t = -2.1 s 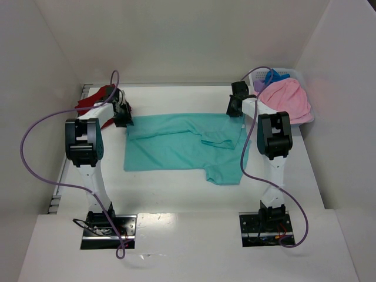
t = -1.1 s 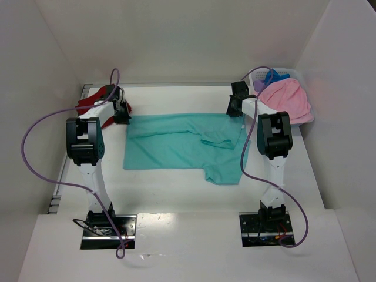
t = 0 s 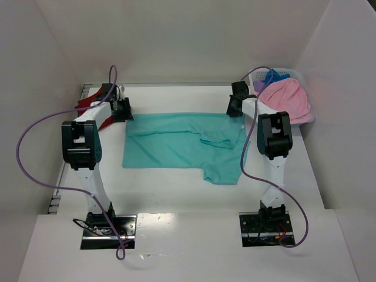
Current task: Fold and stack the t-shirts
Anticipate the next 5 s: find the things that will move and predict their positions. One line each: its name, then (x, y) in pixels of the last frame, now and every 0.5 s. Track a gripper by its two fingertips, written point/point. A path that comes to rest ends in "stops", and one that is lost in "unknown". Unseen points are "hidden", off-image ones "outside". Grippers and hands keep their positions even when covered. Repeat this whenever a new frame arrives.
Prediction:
robot's left gripper: (125, 121)/(133, 119) (132, 129)/(137, 128) (135, 138)/(138, 137) (130, 133)/(138, 132) (130, 118)/(141, 116) (138, 109)/(149, 108) (152, 115)/(162, 115) (150, 117)/(161, 117) (149, 120)/(160, 120) (147, 123)/(159, 124) (137, 118)/(153, 118)
robot's right gripper: (231, 116)/(231, 116) (230, 116)/(230, 116) (230, 116)/(230, 116) (230, 116)/(230, 116) (229, 117)/(231, 117) (218, 119)/(232, 123) (200, 140)/(211, 140) (205, 141)/(213, 140) (209, 143)/(210, 143) (204, 145)/(214, 144) (210, 123)/(229, 126)

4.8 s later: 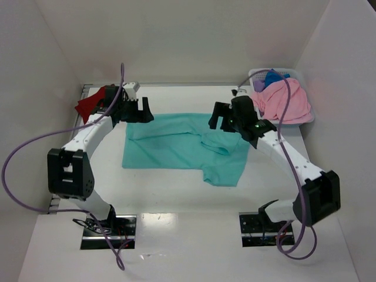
robot's left gripper: (137, 118)/(153, 118) (130, 141)/(147, 136) (119, 149)/(133, 138) (118, 149)/(131, 137) (117, 151)/(131, 139) (119, 161)/(130, 147) (119, 169)/(128, 155) (119, 170)/(126, 159) (120, 167)/(124, 162) (122, 165)/(122, 165) (118, 147)/(118, 147)
robot's right gripper: (210, 124)/(229, 126) (220, 152)/(238, 159) (224, 157)/(241, 167) (232, 168)/(248, 179) (232, 174)/(245, 184) (234, 175)/(238, 178) (235, 175)/(237, 176) (234, 174)/(235, 175) (234, 173)/(235, 174) (234, 172)/(235, 172) (234, 156)/(234, 156)

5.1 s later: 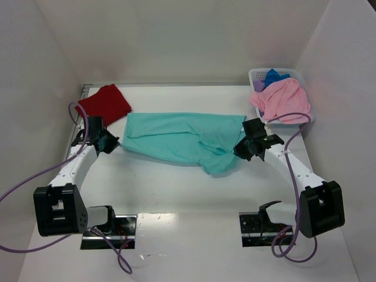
teal t-shirt: (186, 140) (187, 135) (186, 132) stops
robot's left gripper: (118, 143)/(118, 143) (121, 131)/(121, 131) (122, 124)/(122, 124) (124, 126)/(124, 126) (123, 123)/(123, 123) (123, 123)/(123, 123) (121, 113)/(131, 105) (163, 100)/(175, 101) (180, 120)/(190, 122) (179, 130)/(191, 132) (177, 133)/(189, 135)
robot's right gripper: (236, 153)/(236, 153) (240, 135)/(240, 135) (240, 126)/(240, 126) (237, 125)/(237, 125) (239, 121)/(239, 121) (239, 123)/(239, 123) (237, 114)/(244, 120) (229, 116)/(238, 122) (218, 128)/(227, 133) (210, 133)/(219, 137) (212, 134)/(221, 138)

